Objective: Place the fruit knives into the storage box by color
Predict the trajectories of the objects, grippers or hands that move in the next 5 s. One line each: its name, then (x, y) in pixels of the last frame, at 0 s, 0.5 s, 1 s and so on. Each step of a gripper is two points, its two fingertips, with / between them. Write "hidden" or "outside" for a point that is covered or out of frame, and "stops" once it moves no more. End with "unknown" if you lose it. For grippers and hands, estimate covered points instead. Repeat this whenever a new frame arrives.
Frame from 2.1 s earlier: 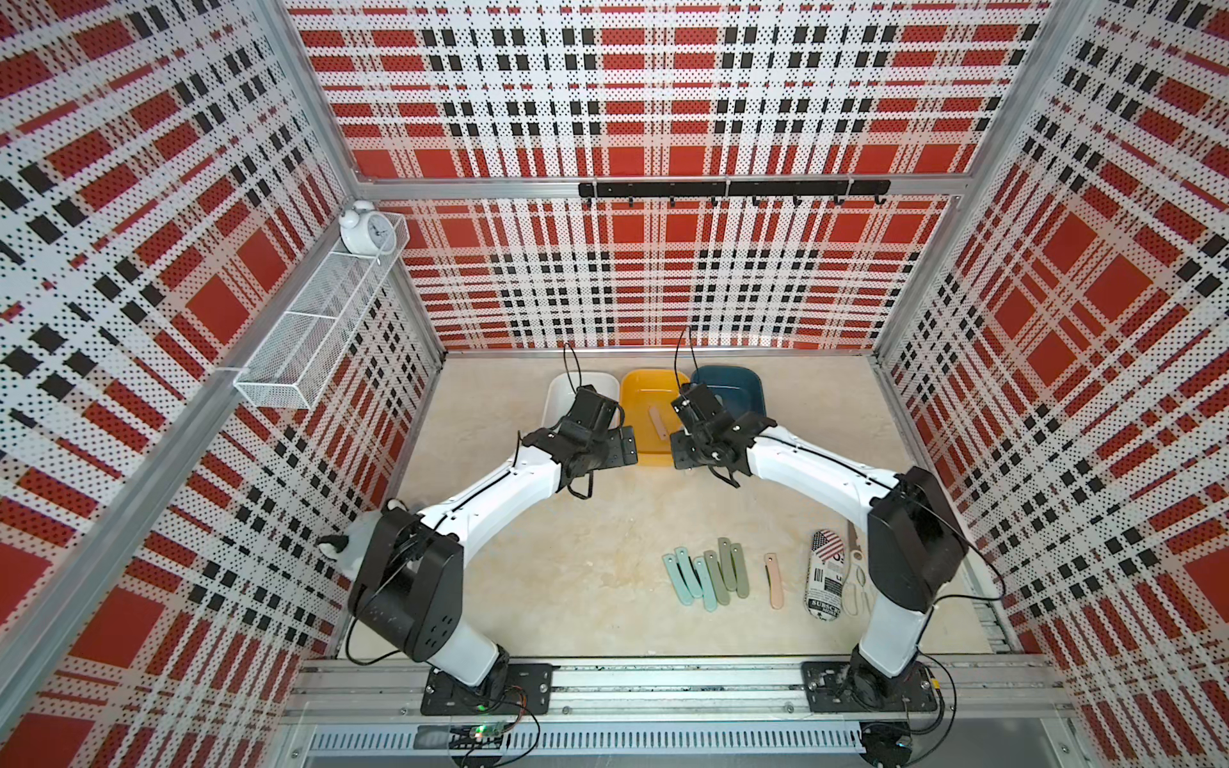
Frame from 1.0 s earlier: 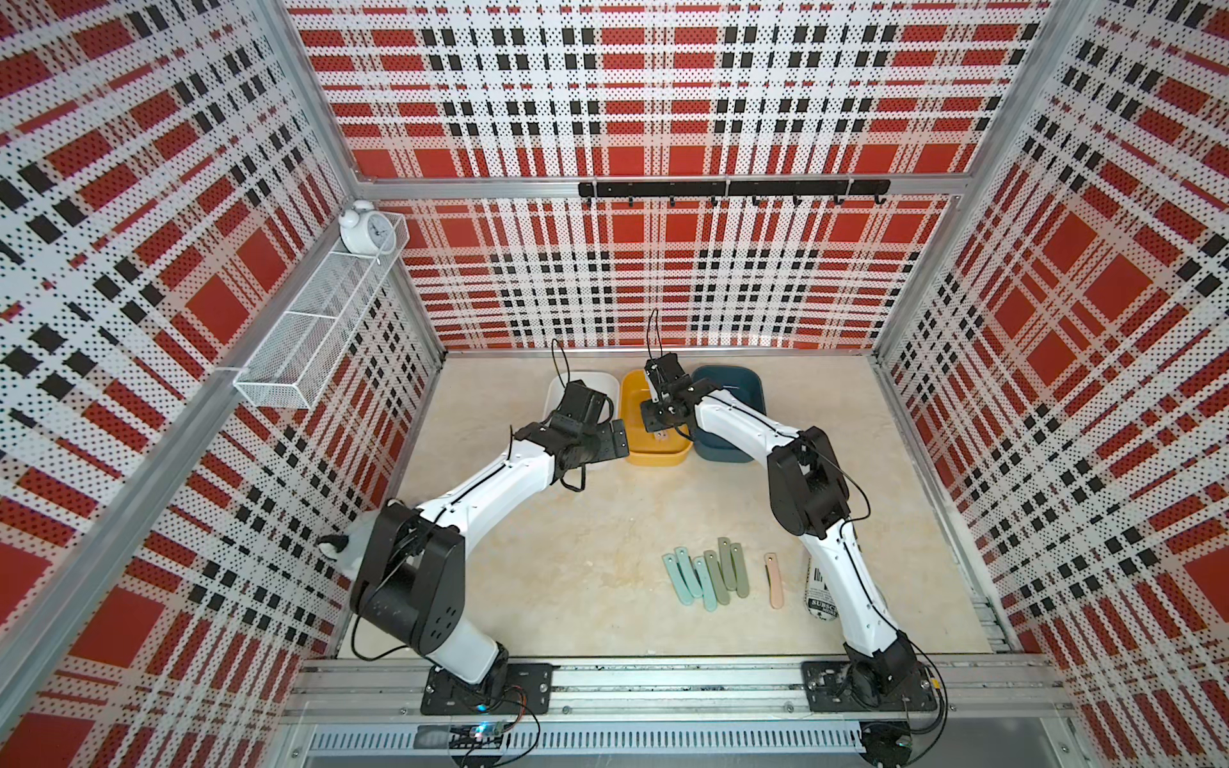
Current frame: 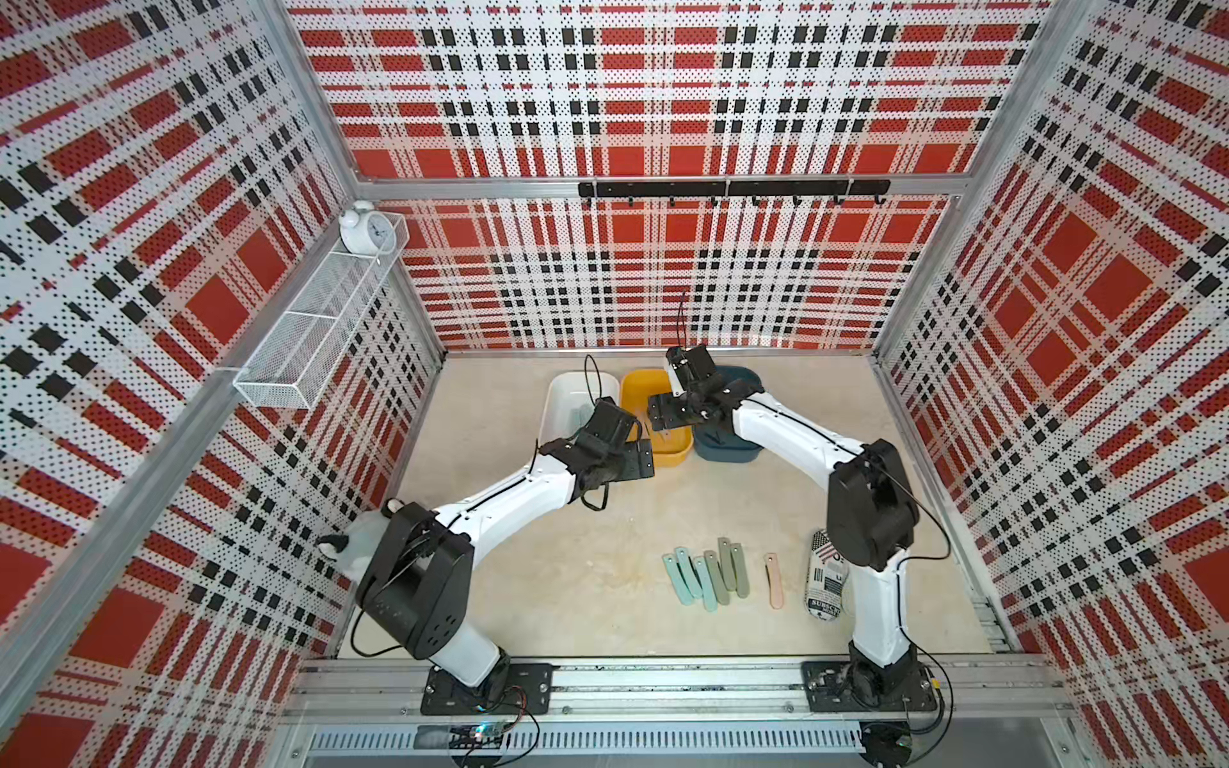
mint green fruit knife: (676, 578) (676, 578) (676, 578) (676, 578) (676, 578) (671, 583) (665, 584) (657, 574) (630, 495) (612, 428) (602, 425)
robot's left gripper: (605, 463)/(649, 458) (631, 520)/(679, 520) (650, 571)/(690, 578) (650, 573)/(688, 580) (642, 578)/(674, 582) (653, 571)/(681, 577) (657, 574)/(670, 576) (651, 565)/(663, 567) (623, 492)/(634, 492) (590, 404)/(601, 403) (590, 424)/(599, 423)
robot's right gripper: (648, 412)/(683, 407) (700, 479)/(744, 474) (711, 481)/(757, 476) (712, 483)/(758, 478) (710, 484)/(755, 479) (709, 482)/(754, 477) (709, 481)/(754, 475) (708, 479)/(754, 473) (705, 469)/(750, 463) (706, 467)/(751, 460) (714, 465)/(760, 458)

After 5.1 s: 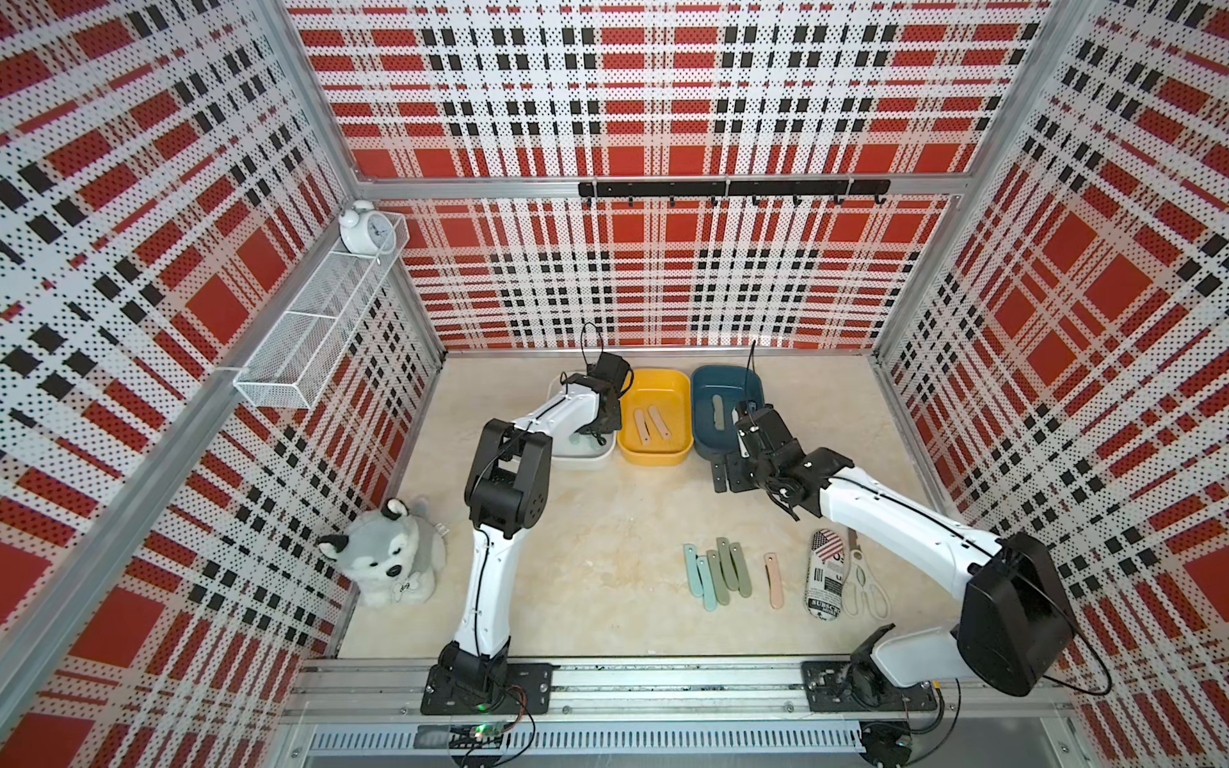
robot's left gripper: (591, 425)/(600, 424) (593, 423)/(604, 423) (581, 413)/(610, 411) (624, 451)/(671, 453) (633, 469)/(680, 472) stops
robot's right gripper: (715, 465)/(761, 459) (722, 471)/(768, 465) (729, 481)/(776, 475) (741, 551)/(769, 549) (737, 564)/(758, 563) (738, 566)/(758, 564) (740, 566)/(760, 564) (744, 565)/(759, 564) (743, 561)/(755, 561) (743, 547)/(750, 547) (739, 563)/(760, 562)

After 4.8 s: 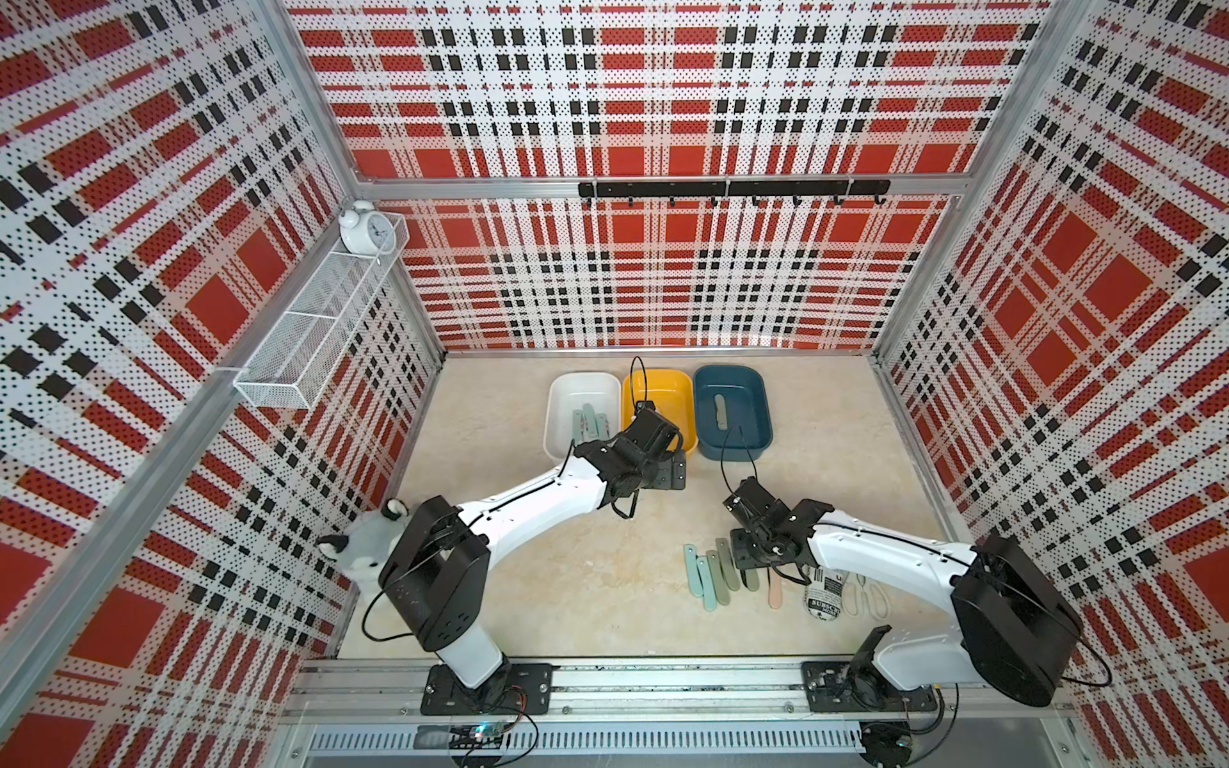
olive green fruit knife: (749, 563) (749, 563) (749, 563) (747, 543) (738, 475) (725, 470) (720, 476) (719, 476) (721, 478) hidden (737, 482)
robot's left gripper: (633, 464)/(679, 466) (634, 464)/(680, 467) (633, 462)/(679, 465) (632, 460)/(679, 462) (636, 444)/(683, 443) (630, 441)/(676, 438) (633, 449)/(678, 447) (630, 453)/(675, 452) (623, 451)/(669, 450) stops
robot's right gripper: (738, 552)/(755, 551) (736, 566)/(757, 565) (742, 564)/(754, 563) (745, 548)/(757, 547) (738, 468)/(750, 468) (719, 420)/(729, 420) (720, 484)/(740, 485) (698, 480)/(734, 482) (704, 480)/(739, 478) (732, 499)/(756, 499) (723, 480)/(748, 484)

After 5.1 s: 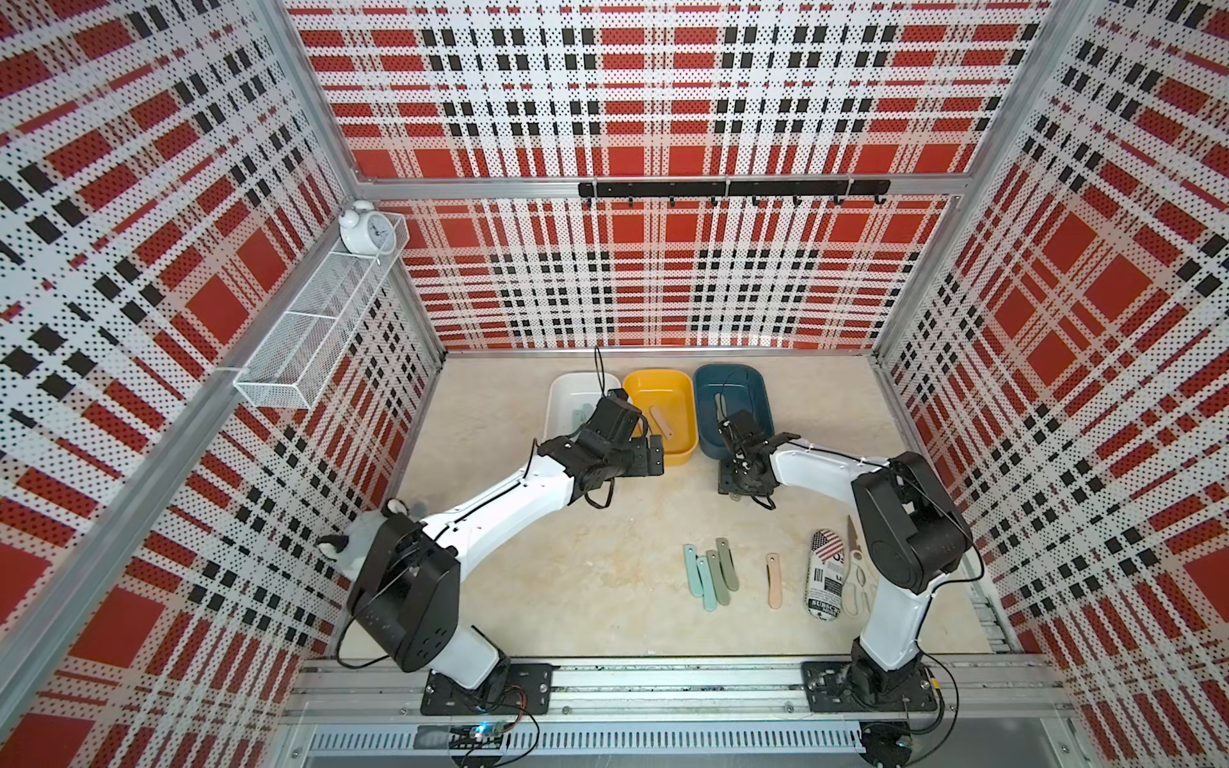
olive green fruit knife: (737, 482) hidden hidden hidden hidden hidden (703, 482) (705, 482) (724, 476) (732, 420) (734, 413)
robot's left gripper: (616, 453)/(661, 452) (607, 449)/(652, 447) (609, 449)/(654, 447) (616, 447)/(661, 445) (616, 445)/(660, 441) (607, 455)/(650, 449) (601, 456)/(643, 449) (595, 451)/(637, 444) (594, 451)/(636, 444) (602, 446)/(644, 440) (607, 448)/(649, 443)
robot's right gripper: (724, 483)/(748, 486) (741, 492)/(751, 494) (750, 504)/(761, 505) (738, 429)/(747, 430) (723, 433)/(735, 432) (685, 472)/(705, 462) (686, 485)/(705, 474) (696, 485)/(707, 479) (712, 473)/(723, 469) (722, 395)/(734, 394) (717, 400)/(736, 399)

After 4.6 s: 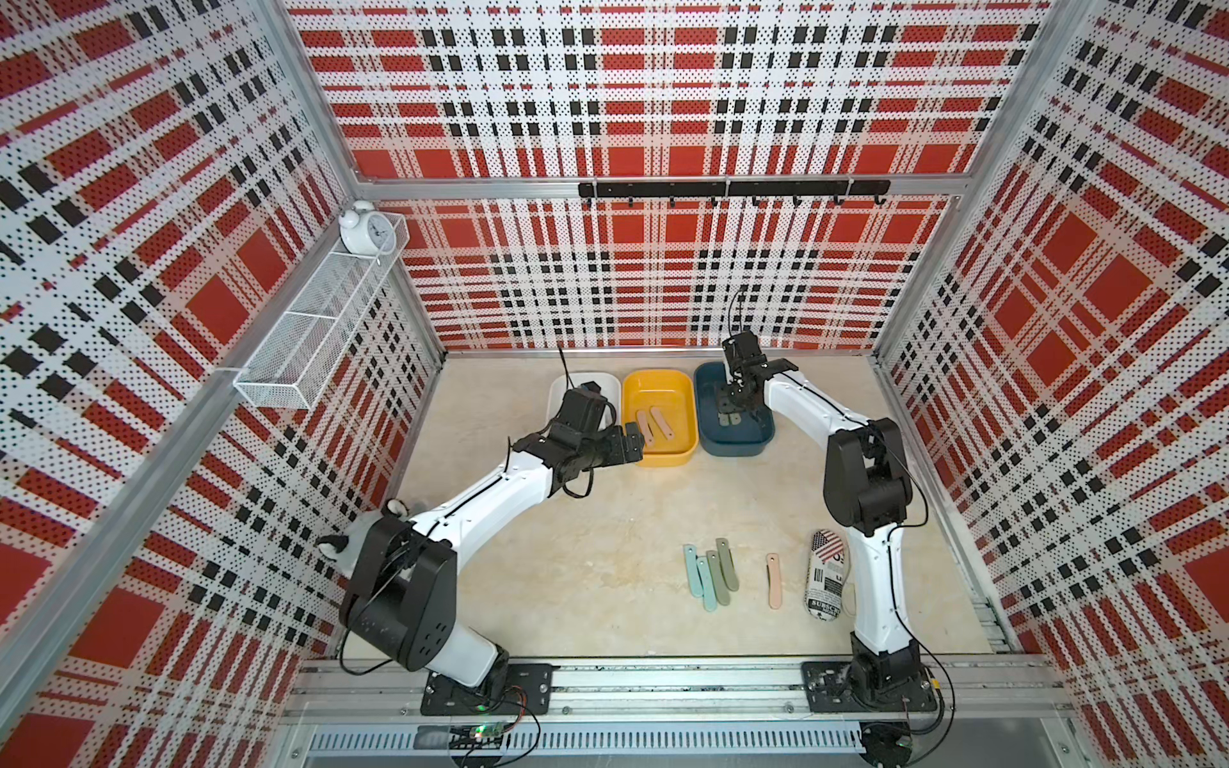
robot's left gripper: (602, 447)/(643, 441) (609, 449)/(651, 444) (643, 483)/(689, 488) (672, 560)/(704, 570) (676, 564)/(704, 571) (670, 566)/(693, 572) (671, 564)/(698, 572) (674, 569)/(692, 575) (669, 565)/(694, 573) (673, 566)/(685, 570) (666, 550)/(676, 553)
robot's right gripper: (724, 400)/(736, 399) (717, 400)/(737, 398) (731, 448)/(776, 446) (752, 498)/(800, 499) stops

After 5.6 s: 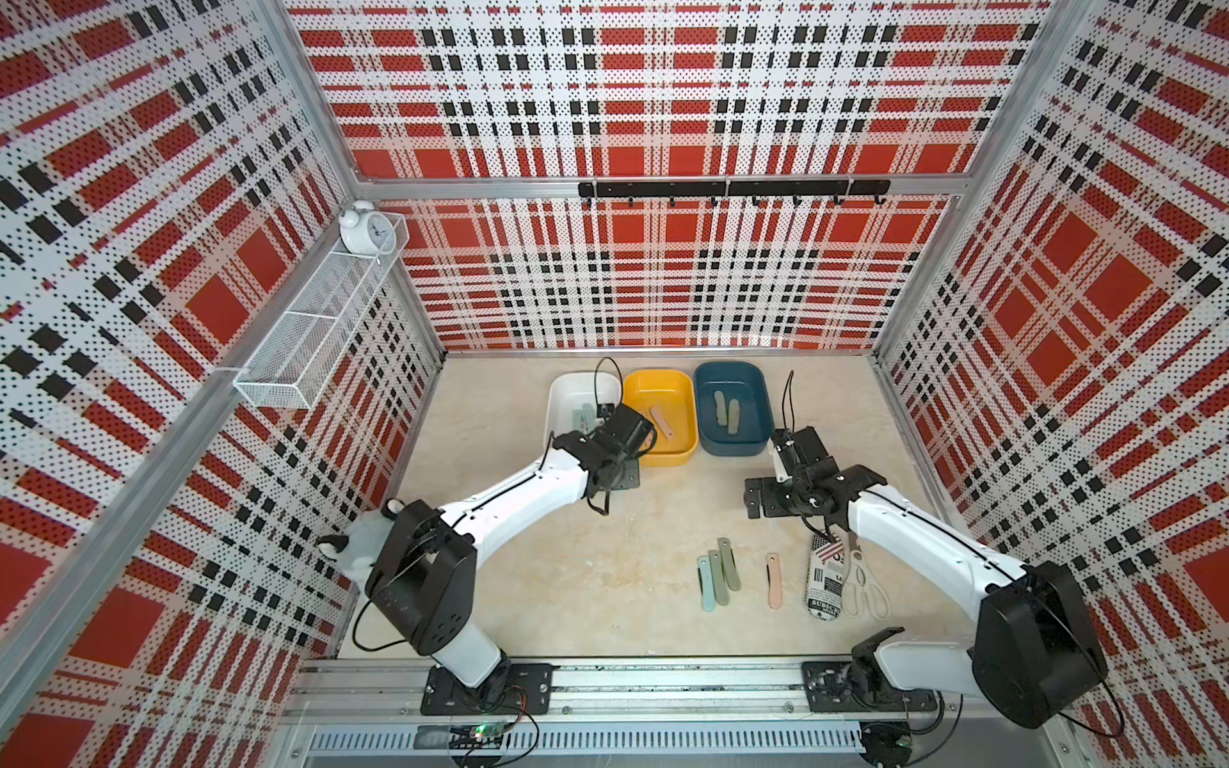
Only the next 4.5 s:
pink fruit knife: (774, 580) (774, 580) (774, 580) (774, 580) (774, 580) (774, 580) (772, 579) (759, 560) (723, 487) (674, 415)
robot's left gripper: (610, 472)/(621, 471) (575, 423)/(584, 422) (575, 436)/(584, 436) (571, 441)/(586, 441) (568, 412)/(611, 412) (585, 423)/(629, 425) (588, 427)/(633, 430) (589, 426)/(634, 429) (584, 429)/(630, 429) (574, 428)/(620, 423)
robot's right gripper: (747, 497)/(793, 496) (740, 491)/(784, 490) (744, 516)/(790, 521) (738, 531)/(785, 536) (741, 559)/(790, 565) (758, 574)/(788, 580) (765, 578)/(780, 581) (756, 562)/(768, 564) (718, 477)/(730, 478) (667, 402)/(678, 401)

